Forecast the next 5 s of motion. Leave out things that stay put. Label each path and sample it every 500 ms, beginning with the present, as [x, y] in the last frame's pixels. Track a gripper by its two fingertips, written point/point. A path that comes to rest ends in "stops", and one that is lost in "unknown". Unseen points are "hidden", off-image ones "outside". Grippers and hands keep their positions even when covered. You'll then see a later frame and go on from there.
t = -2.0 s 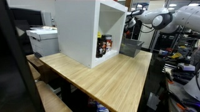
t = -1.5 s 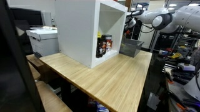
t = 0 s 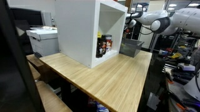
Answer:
robot gripper: [115, 44]/[121, 46] [115, 45]/[121, 46] [115, 46]/[121, 47] [115, 47]/[121, 48] [115, 47]/[121, 48] [115, 47]/[121, 48] [116, 47]/[120, 48] [116, 47]/[120, 48] [117, 47]/[119, 48] [118, 45]/[120, 46] [119, 43]/[121, 43]

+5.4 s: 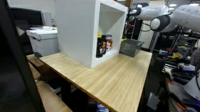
yellow banana: [122, 40] [123, 38] [125, 35] [124, 33] stops
robot gripper: [120, 40]/[122, 41] [122, 38]/[124, 38] [123, 35]/[125, 36] [123, 33]/[125, 34] stops

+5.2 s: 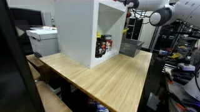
yellow banana: [124, 31] [123, 30] [121, 30] hidden [121, 28] [123, 25] [124, 21] hidden hidden hidden hidden
robot gripper: [122, 31]/[125, 32] [121, 30]/[124, 30] [120, 30]/[122, 30] [119, 30]/[121, 30] [120, 28]/[122, 29] [121, 25]/[124, 25] [122, 21]/[124, 21] [120, 19]/[123, 20] [119, 17]/[121, 18] [117, 17]/[120, 18] [117, 17]/[120, 17]

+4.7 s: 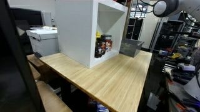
robot gripper: [117, 17]/[120, 17] [117, 17]/[120, 17] [117, 17]/[119, 17] [116, 17]/[119, 17] [114, 16]/[117, 16] [113, 14]/[115, 15] [111, 11]/[114, 12] [111, 7]/[113, 7] outside outside outside

